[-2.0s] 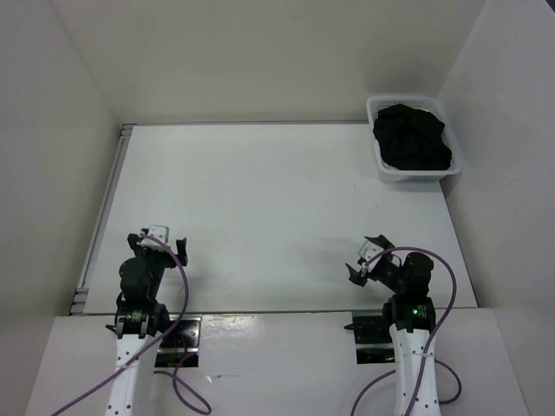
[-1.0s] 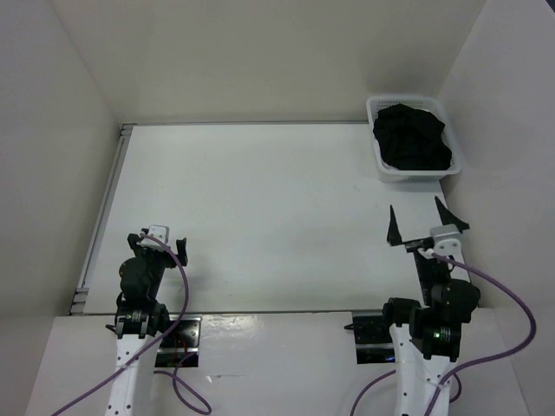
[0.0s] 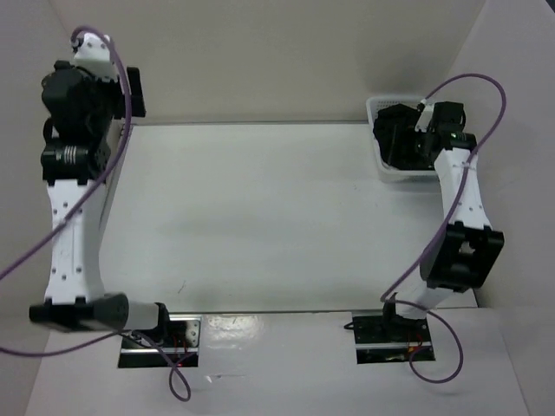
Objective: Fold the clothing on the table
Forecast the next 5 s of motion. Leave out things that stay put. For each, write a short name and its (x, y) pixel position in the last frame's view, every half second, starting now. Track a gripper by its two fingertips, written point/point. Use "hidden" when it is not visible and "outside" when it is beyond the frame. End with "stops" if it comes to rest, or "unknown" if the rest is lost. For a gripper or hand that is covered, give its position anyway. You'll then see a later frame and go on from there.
black pleated skirt: (411, 139) (411, 139) (411, 139) (410, 138) (395, 131) (336, 126) (273, 212) (269, 217) stops
robot's left gripper: (97, 86)/(139, 89) (127, 179)/(159, 180) (122, 197)/(155, 196) (118, 204)/(150, 200) (123, 205)/(153, 202) (116, 203)/(149, 201) (120, 206)/(152, 205) (139, 205)/(168, 210) (218, 186)/(236, 207) (277, 190)/(287, 215) (292, 199)/(298, 223)
robot's right gripper: (391, 161)/(420, 164) (408, 139)/(438, 141) (399, 148)/(423, 150) (405, 148)/(405, 148) (408, 97)/(408, 97) (345, 85)/(358, 75) (329, 199)/(347, 186) (318, 205)/(334, 190) (380, 194)/(406, 186) (407, 202)/(436, 202) (411, 201)/(440, 202)

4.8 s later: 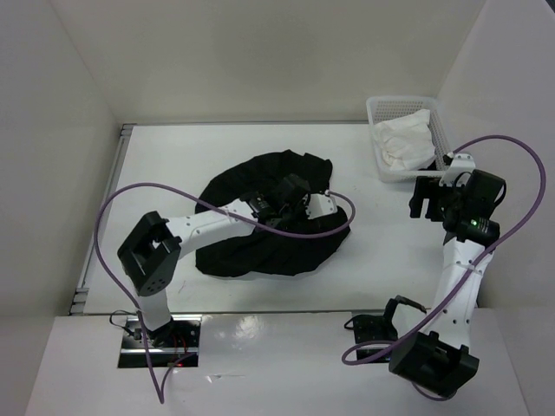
black pleated skirt: (269, 217) (269, 217) (269, 217) (269, 217) (269, 217) (269, 217) (276, 200) (260, 187) (246, 191) stops
robot's left gripper: (291, 199)/(298, 223) (293, 212)/(294, 221) (284, 150)/(284, 150) (267, 169)/(279, 190) (289, 204)/(293, 227) (286, 204)/(287, 212) (288, 153)/(288, 153) (249, 159)/(249, 159) (231, 178)/(231, 178) (226, 185)/(226, 185) (225, 186)/(225, 186)
robot's right gripper: (411, 202)/(440, 203) (413, 201)/(441, 203) (409, 199)/(436, 200) (396, 198)/(422, 196) (398, 199)/(424, 197) (402, 201)/(428, 200) (401, 201)/(427, 200) (374, 196)/(397, 189) (331, 195)/(348, 187) (305, 181)/(320, 173) (303, 182)/(315, 175)

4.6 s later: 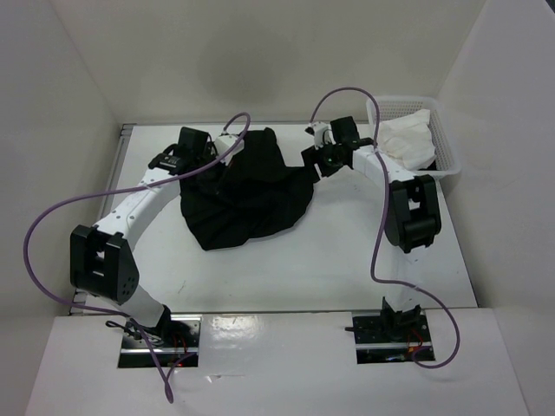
black pleated skirt: (242, 192) (244, 190) (245, 189) (248, 187) (250, 185) (250, 185) (250, 185) (250, 185) (253, 184) (263, 182) (267, 211)
robot's left gripper: (226, 185)/(226, 185) (225, 186)/(225, 186) (223, 186)/(224, 187) (208, 184)/(228, 196) (243, 207)/(256, 226) (246, 199)/(254, 219) (250, 179)/(257, 199) (254, 191)/(258, 206) (246, 199)/(246, 199) (208, 143)/(208, 143) (178, 161)/(178, 161)
robot's right gripper: (305, 180)/(319, 171) (303, 183)/(314, 176) (308, 175)/(308, 175) (314, 163)/(314, 163) (314, 167)/(314, 167) (314, 170)/(314, 170) (314, 170)/(314, 170) (314, 170)/(314, 170) (316, 168)/(316, 168) (343, 140)/(343, 140) (352, 157)/(352, 157)

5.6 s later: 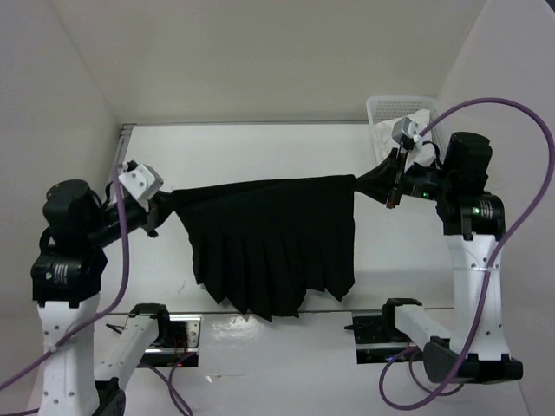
black pleated skirt: (270, 239) (268, 233) (278, 228) (278, 228) (278, 228) (278, 228) (278, 228) (277, 227) (273, 224) (266, 223) (266, 223)
robot's left gripper: (182, 196)/(182, 196) (205, 184)/(205, 184) (184, 164)/(205, 166) (186, 168)/(208, 171) (214, 176)/(231, 181) (230, 168)/(240, 171) (230, 174)/(241, 177) (229, 176)/(237, 178) (229, 176)/(231, 177) (203, 181)/(220, 181) (199, 174)/(214, 175)
robot's right gripper: (351, 181)/(351, 181) (332, 175)/(332, 175) (337, 170)/(348, 166) (320, 157)/(335, 149) (340, 181)/(356, 174) (360, 184)/(378, 177) (365, 184)/(383, 177) (364, 184)/(381, 177) (363, 184)/(381, 177) (361, 184)/(378, 177) (339, 175)/(353, 168)

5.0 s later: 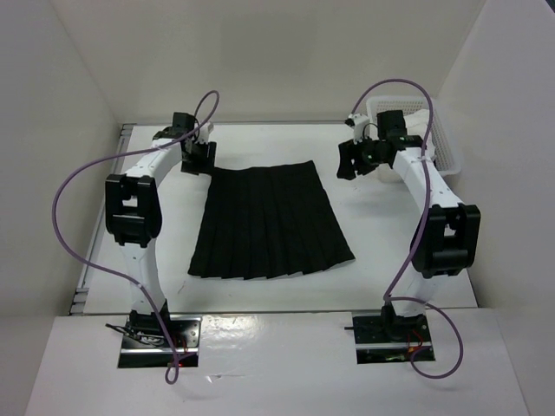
black pleated skirt: (266, 223) (266, 223) (266, 223) (267, 225) (268, 227) (276, 233) (279, 235) (279, 235) (279, 235) (277, 236) (272, 217)
robot's left gripper: (199, 174)/(214, 175) (201, 177)/(215, 178) (207, 172)/(220, 173) (215, 173)/(217, 173) (215, 178)/(216, 178) (227, 181)/(229, 181) (228, 181)/(229, 182) (228, 181)/(229, 182) (228, 181)/(229, 182) (228, 181)/(229, 182) (229, 161)/(230, 161)
robot's right gripper: (339, 175)/(353, 168) (337, 178)/(351, 171) (338, 178)/(352, 171) (338, 177)/(352, 170) (323, 178)/(336, 173) (306, 169)/(318, 163) (314, 169)/(327, 164) (318, 175)/(331, 169) (318, 179)/(328, 175) (316, 180)/(320, 178) (317, 170)/(317, 170)

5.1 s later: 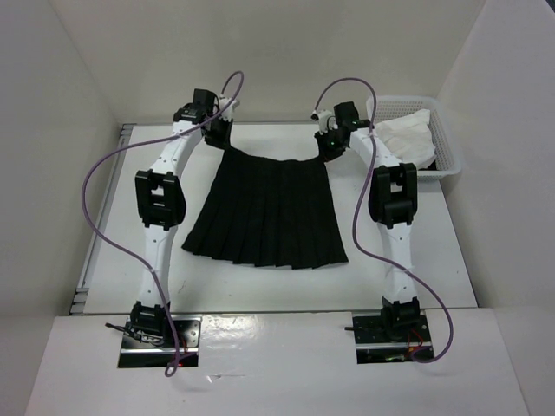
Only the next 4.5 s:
black pleated skirt: (271, 212) (274, 197) (274, 185) (274, 195) (279, 205) (284, 215) (289, 224) stops
robot's left gripper: (229, 148)/(229, 148) (228, 135)/(229, 135) (221, 126)/(222, 126) (218, 155)/(219, 155) (211, 179)/(213, 180) (194, 189)/(198, 191) (191, 194)/(198, 197) (215, 205)/(231, 212) (233, 205)/(246, 210) (240, 211)/(249, 215)
robot's right gripper: (319, 161)/(319, 161) (330, 144)/(330, 144) (334, 137)/(334, 137) (335, 145)/(335, 145) (331, 168)/(331, 168) (333, 217)/(333, 216) (321, 272)/(323, 260) (332, 244)/(341, 230) (351, 226)/(364, 215) (352, 225)/(366, 214)

